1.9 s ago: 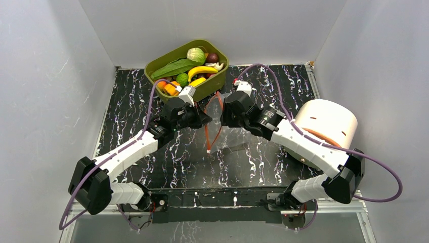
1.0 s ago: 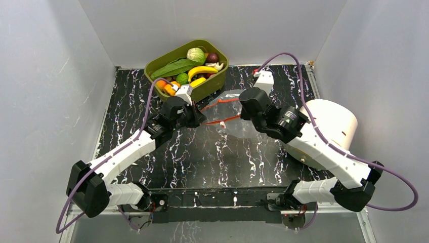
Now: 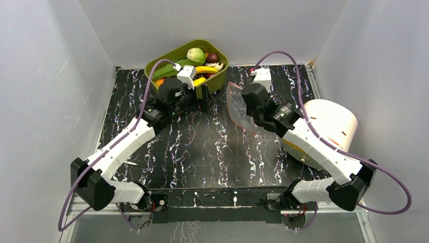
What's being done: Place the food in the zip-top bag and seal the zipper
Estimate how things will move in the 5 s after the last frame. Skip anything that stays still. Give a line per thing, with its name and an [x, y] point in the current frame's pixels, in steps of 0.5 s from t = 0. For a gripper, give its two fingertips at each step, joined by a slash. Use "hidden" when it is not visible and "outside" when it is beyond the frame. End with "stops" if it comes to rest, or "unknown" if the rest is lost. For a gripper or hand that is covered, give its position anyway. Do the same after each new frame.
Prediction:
clear zip-top bag with orange zipper: [244, 109] [246, 108] [238, 114] [237, 107] [238, 106] [239, 107] [239, 109] [237, 108] [234, 111] [226, 116] [217, 116]
long green leafy vegetable: [174, 68] [174, 68] [174, 68] [174, 68] [174, 67] [174, 67] [178, 61] [187, 54] [191, 56] stops
robot's left gripper: [197, 97]/[214, 101] [180, 83]/[196, 89] [165, 73]/[178, 83] [167, 64]/[175, 75] [166, 65]/[173, 76] [168, 68]/[169, 71] [172, 67]/[174, 69] [178, 61]/[180, 62] [181, 72]/[184, 72] [183, 66]/[185, 66] [186, 72]/[187, 72]
robot's right gripper: [253, 103]/[253, 103] [244, 101]/[244, 101] [237, 107]/[237, 107] [239, 101]/[239, 101] [240, 100]/[240, 100] [240, 100]/[240, 100] [239, 103]/[239, 103] [241, 103]/[241, 103] [235, 109]/[235, 109] [224, 112]/[224, 112] [215, 108]/[215, 108]

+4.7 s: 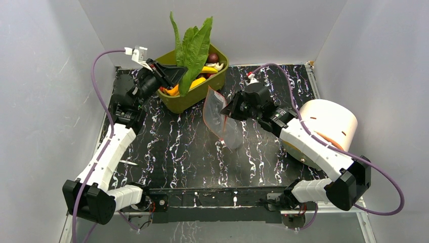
clear zip-top bag with orange zipper: [222, 118] [214, 114] [208, 112] [206, 115] [208, 113] [215, 110] [213, 106] [214, 102] stops
long green leafy vegetable: [192, 53] [191, 53] [195, 57] [208, 66] [207, 70] [207, 78] [201, 74] [196, 82] [194, 92] [197, 96] [201, 99]
robot's left gripper: [184, 66]/[185, 67] [186, 71]/[187, 72] [194, 75]/[195, 75] [204, 82]/[205, 83] [202, 85]/[203, 85] [201, 93]/[202, 94] [198, 89]/[199, 90] [198, 92]/[200, 94] [197, 97]/[202, 100] [195, 99]/[198, 101] [201, 97]/[204, 99]
robot's right gripper: [222, 112]/[222, 112] [215, 107]/[215, 107] [212, 103]/[212, 103] [211, 101]/[211, 101] [212, 95]/[212, 95] [212, 91]/[212, 91] [212, 88]/[212, 88] [213, 89]/[213, 89] [213, 89]/[213, 89] [212, 90]/[212, 90] [210, 95]/[210, 95]

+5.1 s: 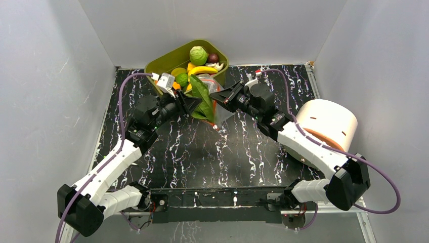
clear zip-top bag with orange zipper: [215, 102] [216, 110] [222, 116] [221, 116] [220, 121] [223, 123] [228, 119] [231, 116] [231, 116] [232, 118] [232, 120]
long green leafy vegetable: [202, 100] [202, 103] [204, 108] [203, 109] [204, 114] [204, 114] [208, 109] [209, 105] stops
robot's left gripper: [199, 98]/[201, 99] [198, 103]/[200, 103] [203, 106]/[208, 108] [204, 106]/[205, 106] [203, 108]/[209, 110] [183, 103]/[193, 107] [181, 123]/[186, 123] [193, 119]/[196, 118] [200, 114]/[203, 112] [201, 113]/[204, 112] [201, 117]/[204, 116]
robot's right gripper: [210, 95]/[210, 95] [208, 96]/[208, 96] [209, 102]/[209, 102] [207, 103]/[207, 103] [206, 106]/[206, 106] [212, 102]/[212, 102] [217, 97]/[217, 97] stops

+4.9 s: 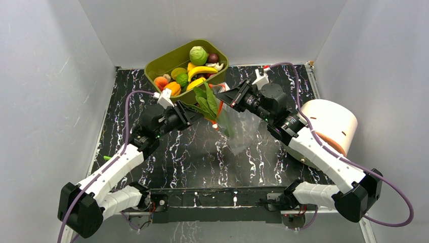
clear zip-top bag with orange zipper: [233, 119] [229, 122] [225, 124] [216, 123] [217, 125] [218, 122] [221, 115] [225, 112] [232, 115] [239, 118] [236, 119]
long green leafy vegetable: [210, 106] [211, 107] [212, 107] [216, 112] [216, 120] [218, 119] [220, 110] [224, 106] [233, 110] [241, 115] [236, 116]
robot's left gripper: [200, 117]/[203, 116] [207, 118]/[209, 116] [210, 119]/[210, 119] [208, 118]/[208, 118] [201, 117]/[208, 117] [207, 109]/[209, 109] [216, 103]/[216, 103] [219, 104]/[219, 104] [220, 106]/[221, 105] [204, 87]/[217, 89] [179, 78]/[196, 78]
robot's right gripper: [217, 95]/[217, 95] [215, 97]/[215, 97] [219, 101]/[219, 101] [226, 107]/[226, 107] [225, 109]/[225, 109] [226, 110]/[226, 110] [244, 106]/[244, 106] [249, 99]/[249, 99] stops

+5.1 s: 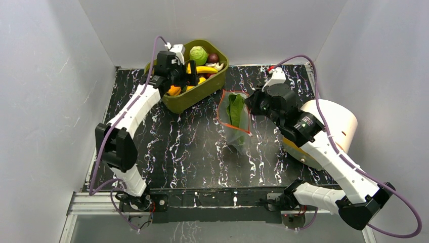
round pale green cabbage: [198, 56] [198, 56] [198, 56] [198, 56] [199, 55] [200, 55] [200, 55] [200, 54] [195, 63] [198, 76] [207, 91]
robot's left gripper: [182, 80]/[199, 80] [176, 67]/[192, 64] [184, 63]/[198, 60] [187, 58]/[200, 54] [191, 54]/[202, 51] [194, 56]/[202, 54] [196, 57]/[204, 55] [191, 51]/[200, 50] [185, 64]/[194, 64] [187, 83]/[195, 85] [196, 96]/[201, 97]
robot's right gripper: [246, 100]/[246, 100] [246, 101]/[246, 101] [246, 101]/[246, 101] [246, 100]/[246, 100] [247, 100]/[247, 100] [247, 99]/[247, 99] [244, 102]/[244, 102] [245, 102]/[245, 102] [242, 105]/[242, 105] [238, 104]/[238, 104] [235, 104]/[235, 104]

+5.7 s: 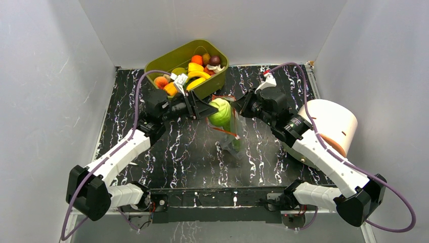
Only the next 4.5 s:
long green leafy vegetable: [231, 123] [230, 123] [230, 123] [229, 123] [229, 124] [229, 124] [225, 118] [223, 115] [226, 117] [229, 118]
round pale green cabbage: [219, 112] [220, 117] [221, 122] [222, 126] [223, 130] stops
robot's left gripper: [212, 108]/[217, 109] [213, 116]/[219, 116] [210, 111]/[221, 112] [198, 107]/[207, 108] [197, 123]/[203, 124] [202, 123]/[206, 124] [211, 119]/[211, 119] [214, 110]/[214, 110] [217, 107]/[217, 107] [216, 108]/[219, 109]
robot's right gripper: [232, 104]/[232, 104] [228, 103]/[228, 103] [228, 103]/[228, 103] [228, 103]/[228, 103] [228, 105]/[228, 105] [229, 106]/[229, 106] [231, 108]/[231, 108] [237, 106]/[237, 106] [240, 110]/[240, 110] [241, 110]/[241, 110]

